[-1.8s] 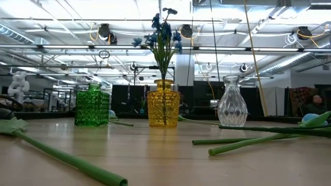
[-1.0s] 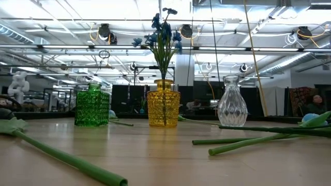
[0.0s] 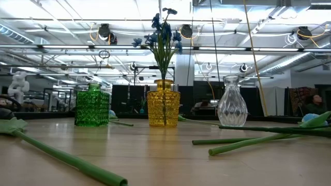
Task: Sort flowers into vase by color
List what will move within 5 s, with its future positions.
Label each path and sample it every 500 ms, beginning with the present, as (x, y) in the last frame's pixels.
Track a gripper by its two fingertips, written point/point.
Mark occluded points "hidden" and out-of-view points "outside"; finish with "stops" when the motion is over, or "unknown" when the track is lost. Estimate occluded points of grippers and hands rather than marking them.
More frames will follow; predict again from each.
dark blue flower bunch: hidden (163, 7) (155, 13) (145, 21) (144, 27) (147, 37) (147, 44) stops
robot's left gripper: outside outside outside (147, 16)/(147, 14) (153, 36)/(153, 35) (152, 46)/(154, 43) (143, 66)/(145, 63) (116, 56)/(109, 47) outside outside (260, 77)/(274, 77)

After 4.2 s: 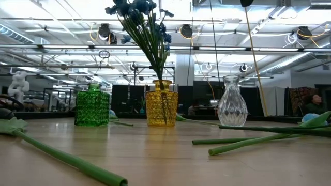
dark blue flower bunch: (295, 131) (295, 131) (295, 131) (295, 131) (295, 130) (287, 108) hidden hidden hidden hidden hidden
robot's left gripper: outside (268, 9)/outside (240, 97)/(250, 101) (238, 120)/(249, 131) (242, 133)/(245, 137) (240, 130)/(241, 131) (187, 14)/(186, 13) outside outside outside outside
robot's right gripper: outside outside outside outside/(236, 1) outside/(236, 1) outside/(236, 1) outside/(235, 3) (235, 4)/(235, 14) outside outside outside

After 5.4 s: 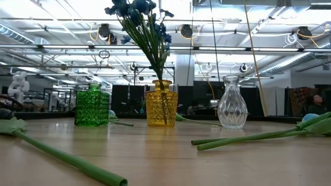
dark blue flower bunch: hidden hidden hidden (178, 26) (177, 30) (177, 32) (177, 35) (176, 39) (179, 41) stops
robot's right gripper: outside outside outside (174, 18)/(174, 19) (170, 34)/(171, 35) (170, 35)/(172, 37) (170, 40)/(175, 46) (177, 39)/(184, 52) (218, 15)/(218, 34) (236, 14)/(232, 34) (238, 17)/(234, 37)

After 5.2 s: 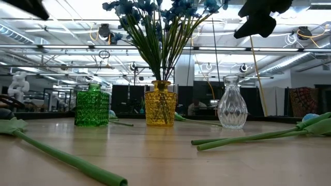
single flower with thick green stem: (44, 147) (44, 147) (44, 147) (44, 147) (54, 145) (67, 140) (70, 99) (36, 9) (14, 1) (20, 2) (20, 2)
robot's left gripper: (49, 20)/(32, 13) (22, 30)/outside (36, 115)/outside (41, 124)/(8, 127) (36, 134)/(15, 138) (24, 138)/(20, 138) (23, 93)/(22, 93) outside outside outside outside
robot's right gripper: (238, 17)/(235, 37) (240, 19)/(236, 38) (240, 20)/(236, 39) (240, 20)/(236, 39) (240, 20)/(236, 39) (240, 20)/(236, 39) (239, 9)/(233, 31) outside outside outside outside

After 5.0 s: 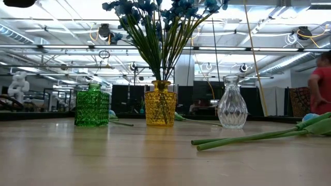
single flower with thick green stem: (20, 2) (20, 2) (20, 2) (65, 13) hidden hidden hidden hidden hidden hidden hidden

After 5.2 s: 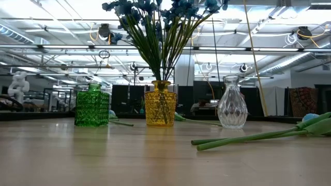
single flower with thick green stem: hidden hidden (204, 4) (208, 10) (212, 11) (218, 8) (224, 5) (236, 17) (242, 25) (241, 30) (241, 34)
robot's right gripper: outside outside outside outside outside outside outside outside outside (244, 6)/(244, 7) (240, 13)/(241, 16)

